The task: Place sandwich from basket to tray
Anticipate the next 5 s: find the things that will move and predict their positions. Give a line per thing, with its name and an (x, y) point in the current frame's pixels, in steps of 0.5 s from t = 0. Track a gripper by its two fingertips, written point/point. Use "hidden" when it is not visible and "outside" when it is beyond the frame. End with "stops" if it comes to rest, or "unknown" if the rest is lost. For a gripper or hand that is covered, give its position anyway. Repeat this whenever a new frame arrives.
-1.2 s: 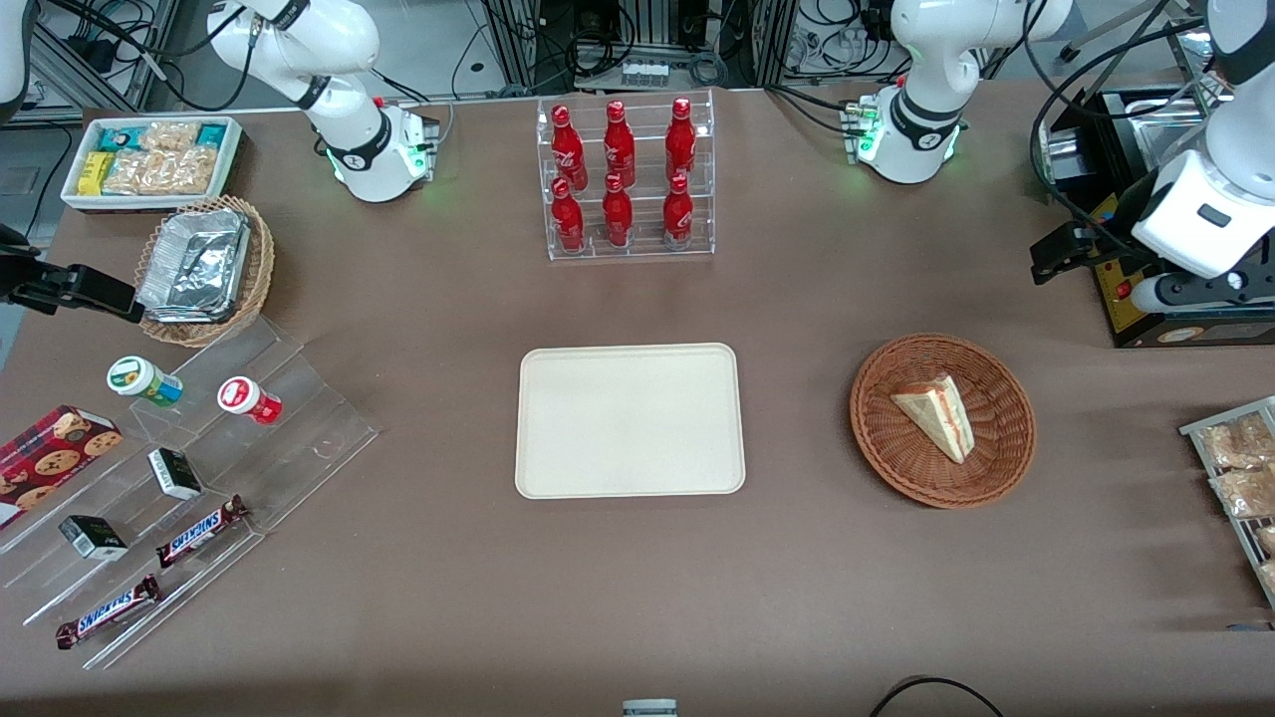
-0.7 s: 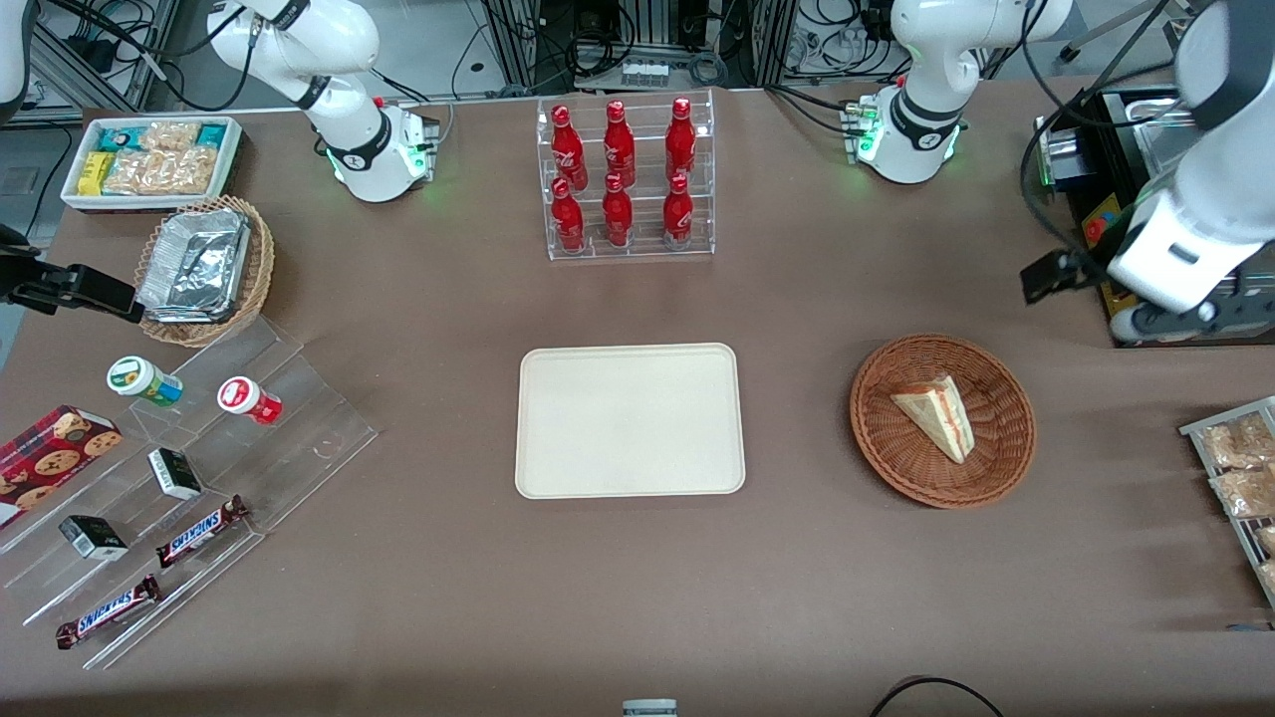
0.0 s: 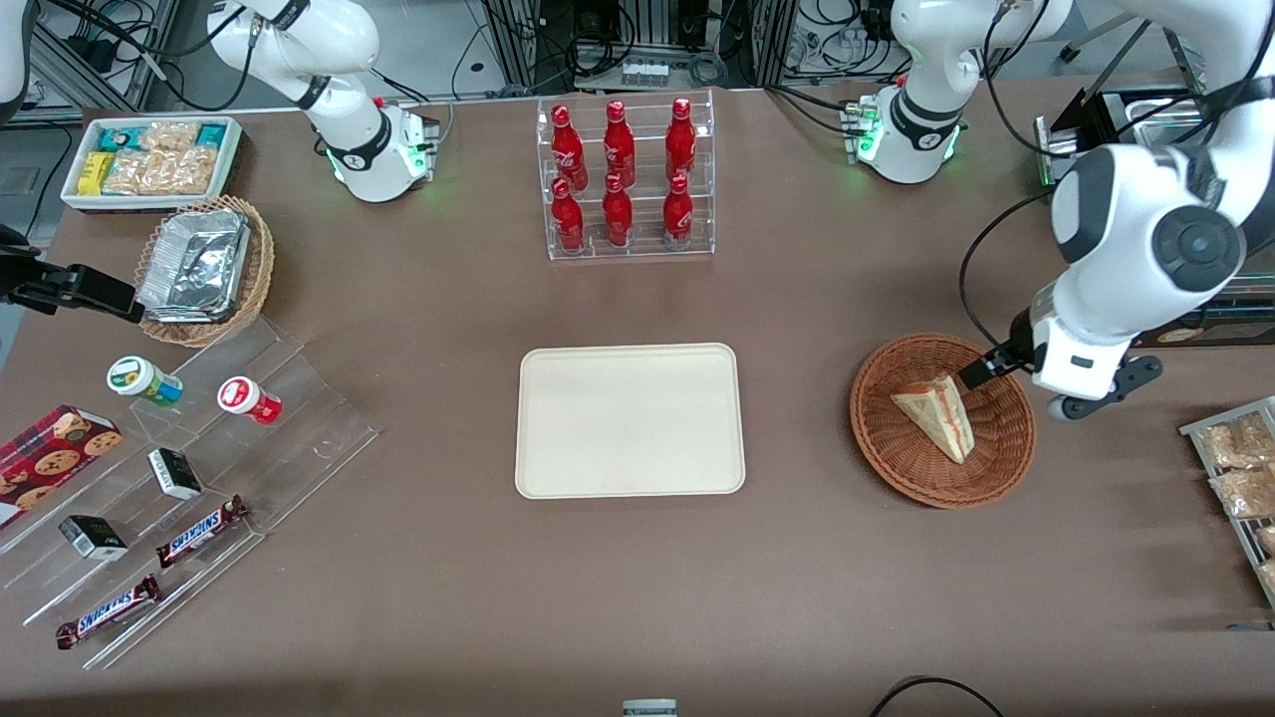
triangular sandwich: (938, 414) (938, 414) (938, 414) (938, 414) (941, 413) (905, 407) (811, 403) (732, 403) (671, 404) stops
gripper: (972, 378)/(1026, 348) (946, 391)/(994, 362) (931, 408)/(973, 377) (931, 408)/(951, 390) (938, 402)/(948, 393) (919, 385)/(928, 381) (810, 368)/(819, 366) (706, 368)/(715, 367) (663, 376)/(672, 376) (666, 384)/(674, 384) (670, 391)/(679, 391)

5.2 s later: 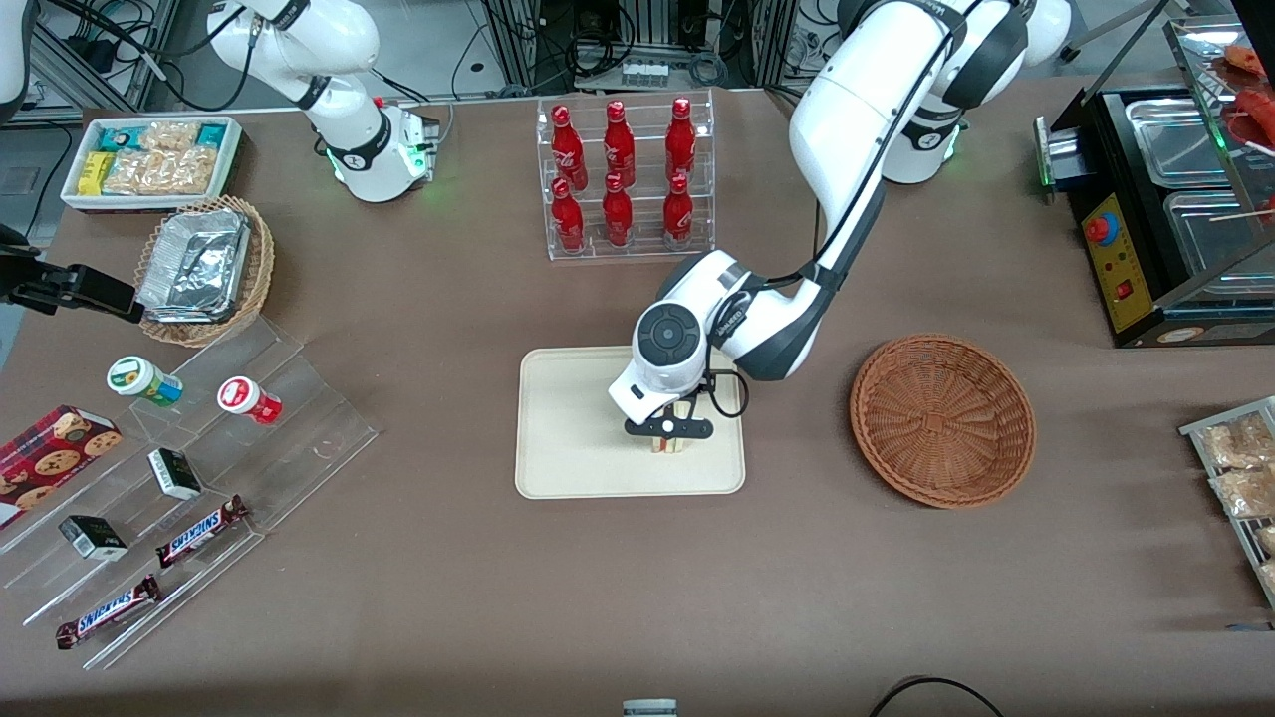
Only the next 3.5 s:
gripper: (672, 391)/(680, 391) (662, 392)/(688, 393) (646, 395)/(699, 397) (661, 409)/(719, 407) (734, 435)/(797, 423) (834, 432)/(902, 419) (905, 385)/(978, 370) (1008, 286)/(1091, 279)

